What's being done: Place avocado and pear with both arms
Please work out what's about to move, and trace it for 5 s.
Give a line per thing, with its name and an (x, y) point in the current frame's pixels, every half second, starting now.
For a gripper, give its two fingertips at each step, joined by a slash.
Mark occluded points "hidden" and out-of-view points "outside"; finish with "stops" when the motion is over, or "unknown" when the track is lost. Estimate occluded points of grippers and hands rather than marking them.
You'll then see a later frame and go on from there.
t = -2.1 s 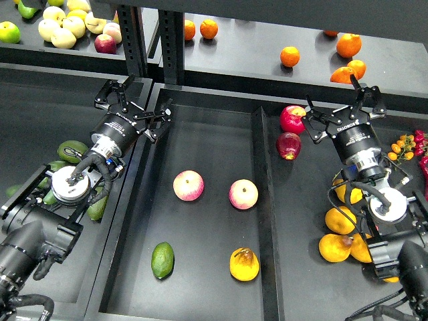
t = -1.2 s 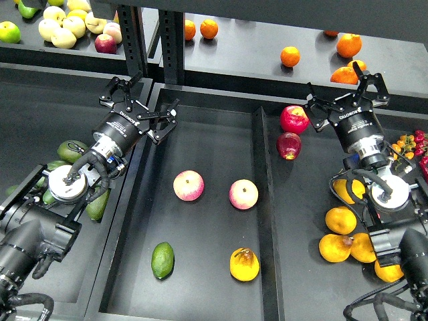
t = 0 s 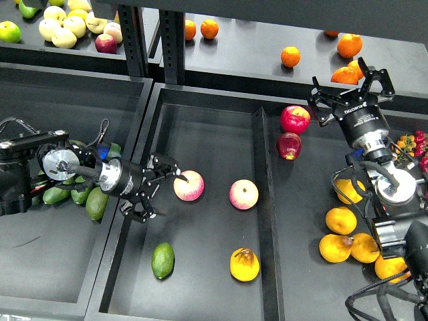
green avocado: (163, 260) (163, 260) (163, 260) (163, 260) (162, 260) (162, 261) (165, 250) (133, 212) (87, 189) (65, 204) (57, 214)
robot's left gripper: (177, 189)/(155, 219) (179, 220)/(151, 244) (166, 234)/(137, 253) (167, 246)/(138, 265) (170, 249)/(140, 267) (164, 258)/(144, 269) (169, 247)/(152, 257) (132, 177)/(116, 190) (64, 186)/(47, 201) (55, 200)/(36, 217) (74, 203)/(48, 229)
robot's right gripper: (361, 66)/(319, 82) (360, 72)/(319, 87) (361, 74)/(320, 89) (362, 72)/(321, 86) (361, 73)/(320, 87) (361, 75)/(320, 90) (361, 81)/(320, 95) (359, 84)/(319, 99) (357, 83)/(317, 98) (358, 81)/(317, 96) (353, 84)/(313, 100)

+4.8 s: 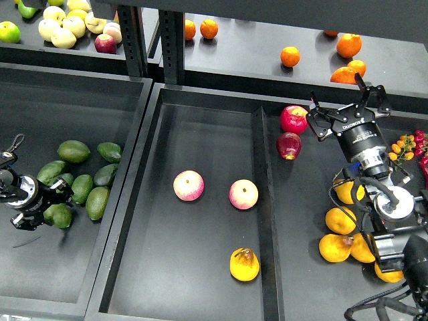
robot's left gripper: (67, 205)/(44, 226) (102, 177)/(85, 207) (158, 119)/(167, 153) (167, 74)/(194, 105) (152, 82)/(181, 111) stops
robot's right gripper: (356, 82)/(315, 97) (344, 86)/(308, 108) (331, 86)/(300, 115) (299, 133)/(286, 169) (298, 144)/(288, 181) (273, 185)/(279, 221) (255, 218)/(265, 253) (242, 236)/(253, 271) (241, 236)/(251, 271) (243, 240)/(251, 267) (241, 251)/(241, 252)

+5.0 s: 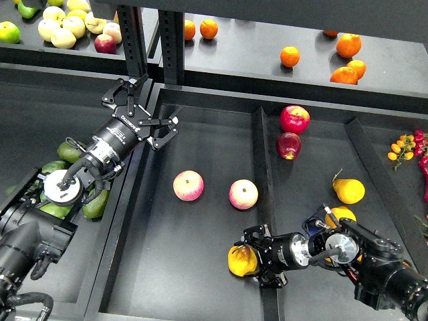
yellow pear: (242, 261) (233, 227) (259, 218) (317, 246) (329, 272) (318, 288) (313, 299) (316, 300) stops
robot's left gripper: (152, 84)/(182, 114) (152, 85)/(181, 114) (151, 89)/(181, 118) (151, 90)/(180, 119) (151, 93)/(180, 122) (151, 93)/(180, 122) (151, 93)/(180, 122) (152, 94)/(180, 124) (151, 93)/(180, 122) (149, 95)/(178, 124) (146, 90)/(176, 118)
robot's right gripper: (242, 251)/(242, 252) (230, 219)/(230, 219) (270, 193)/(270, 193) (317, 222)/(317, 223) (328, 268)/(327, 269) (316, 285)/(316, 286) (325, 289)/(320, 306) (342, 259)/(334, 297) (339, 165)/(314, 192) (327, 130)/(295, 144) (341, 121)/(306, 133)

